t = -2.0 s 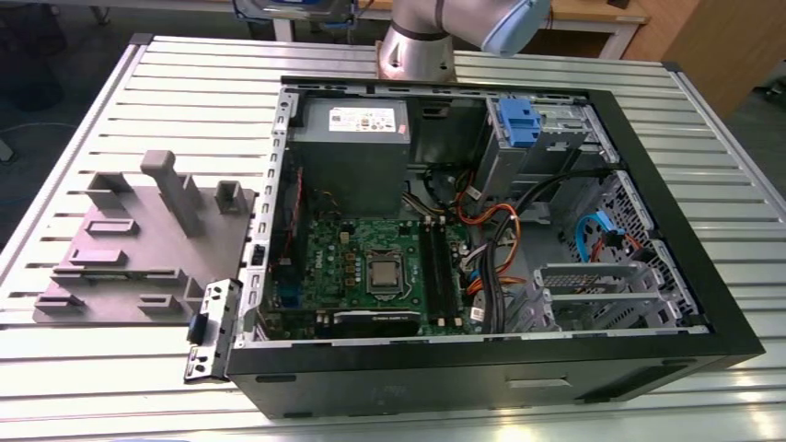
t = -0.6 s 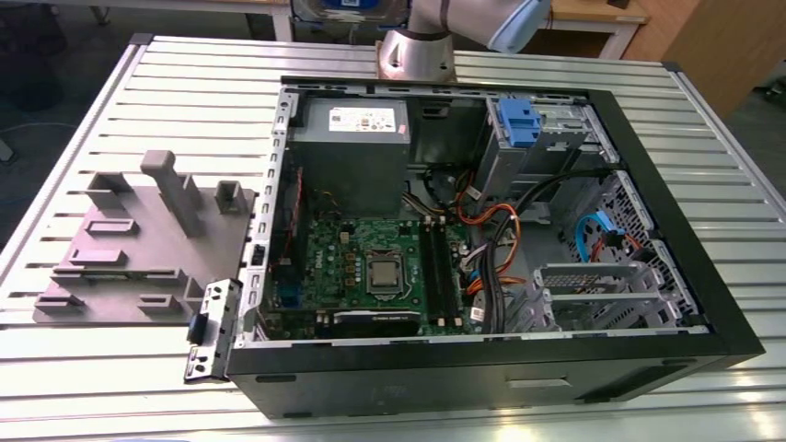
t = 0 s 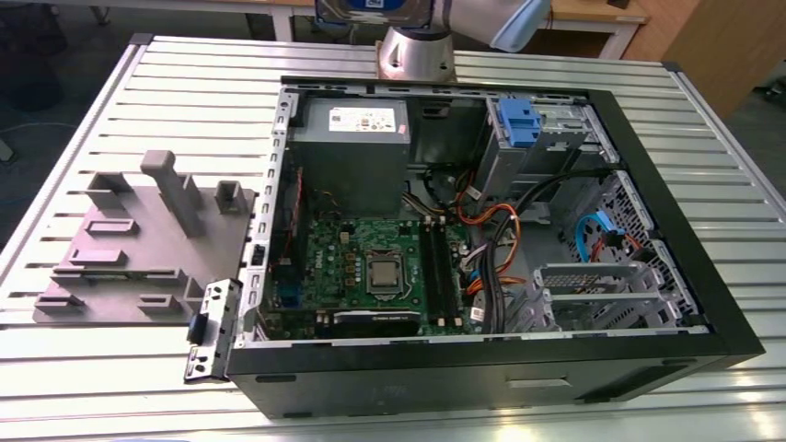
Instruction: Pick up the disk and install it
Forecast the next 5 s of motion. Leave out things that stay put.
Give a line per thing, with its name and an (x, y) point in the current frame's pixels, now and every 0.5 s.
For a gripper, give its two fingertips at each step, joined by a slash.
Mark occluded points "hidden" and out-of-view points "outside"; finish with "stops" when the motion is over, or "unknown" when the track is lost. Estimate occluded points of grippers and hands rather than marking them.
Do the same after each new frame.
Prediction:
hard disk in blue caddy: (375, 11) (394, 12) (408, 13) (419, 15) (419, 15) (419, 16) (420, 19) (421, 21) (422, 23) stops

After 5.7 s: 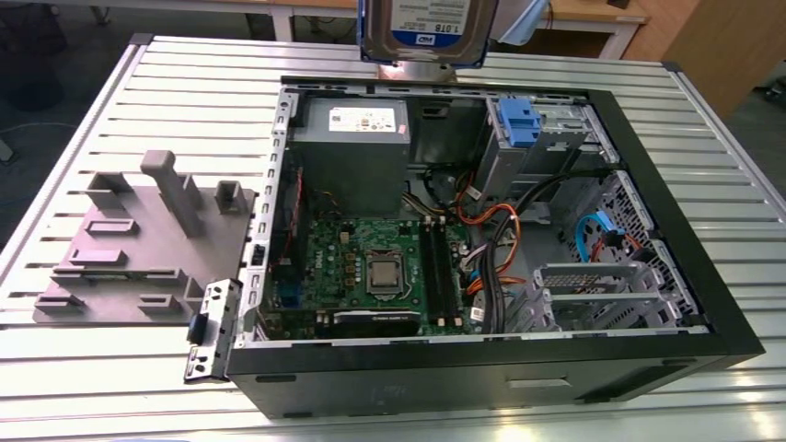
hard disk in blue caddy: (426, 29) (427, 31) (428, 32) (429, 33) (430, 34) (431, 36) (431, 37) (432, 39) (433, 42) stops

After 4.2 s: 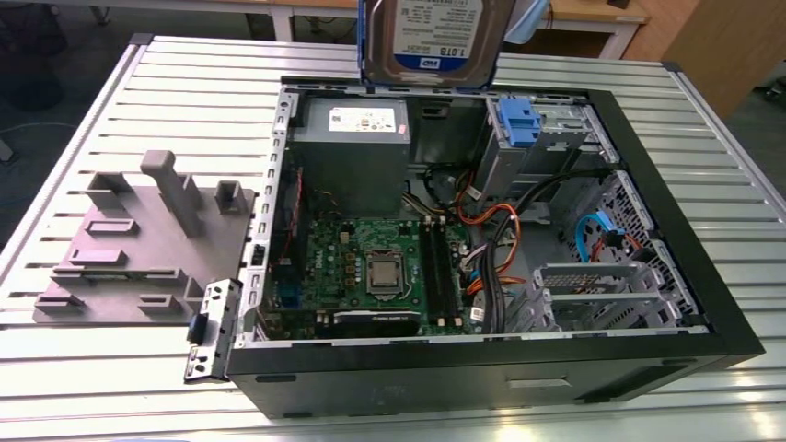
hard disk in blue caddy: (434, 43) (435, 45) (437, 47) (438, 50) (442, 55) (445, 60) (448, 65) (450, 70) (453, 75) stops
black robot gripper: outside outside outside outside outside outside outside outside (480, 4)/(476, 0) (479, 14)/(475, 4) (477, 21)/(473, 9)

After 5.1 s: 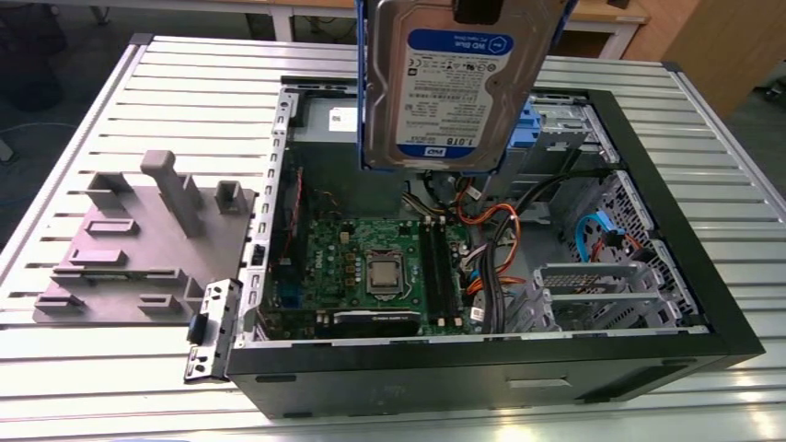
hard disk in blue caddy: (452, 81) (451, 85) (450, 89) (450, 94) (451, 99) (450, 109) (448, 120) (447, 128) (446, 133) stops
black robot gripper: (476, 22)/(473, 10) (474, 37)/(470, 23) (471, 46)/(468, 33) (471, 55)/(467, 41) (472, 63)/(468, 48) (471, 76)/(467, 61) (468, 91)/(464, 76) (466, 99)/(463, 84) (465, 105)/(462, 89) stops

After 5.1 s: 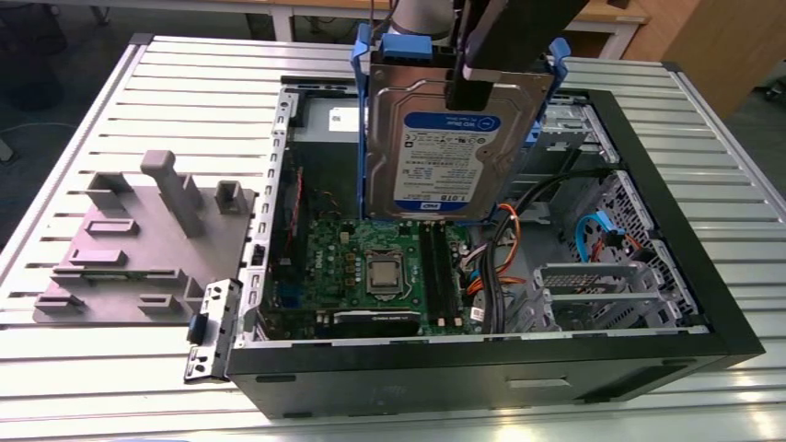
hard disk in blue caddy: (447, 135) (451, 135) (454, 135) (456, 135) (458, 135) (460, 135) (462, 135) (468, 135) stops
black robot gripper: (467, 108)/(463, 92) (471, 108)/(467, 92) (474, 108)/(470, 92) (477, 109)/(473, 93) (479, 109)/(475, 93) (480, 109)/(477, 93) (483, 109)/(479, 93) (490, 109)/(485, 93) (492, 109)/(487, 93) stops

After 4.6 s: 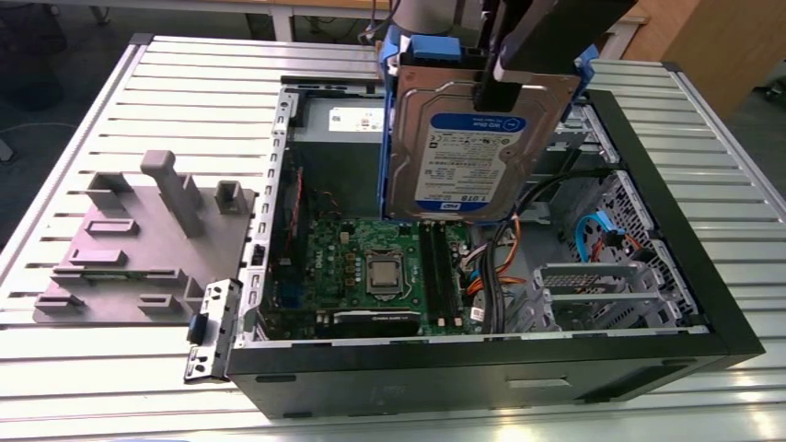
hard disk in blue caddy: (472, 135) (475, 136) (476, 136) (476, 136) (490, 136) (505, 137) (521, 138) (537, 139) (549, 142) (556, 152) (562, 163)
black robot gripper: (494, 109)/(489, 93) (498, 109)/(493, 93) (500, 109)/(495, 93) (500, 109)/(495, 93) (515, 110)/(510, 94) (532, 111)/(525, 95) (550, 112)/(543, 96) (568, 113)/(561, 97) (582, 117)/(574, 101) (589, 128)/(582, 112) (597, 141)/(589, 123)

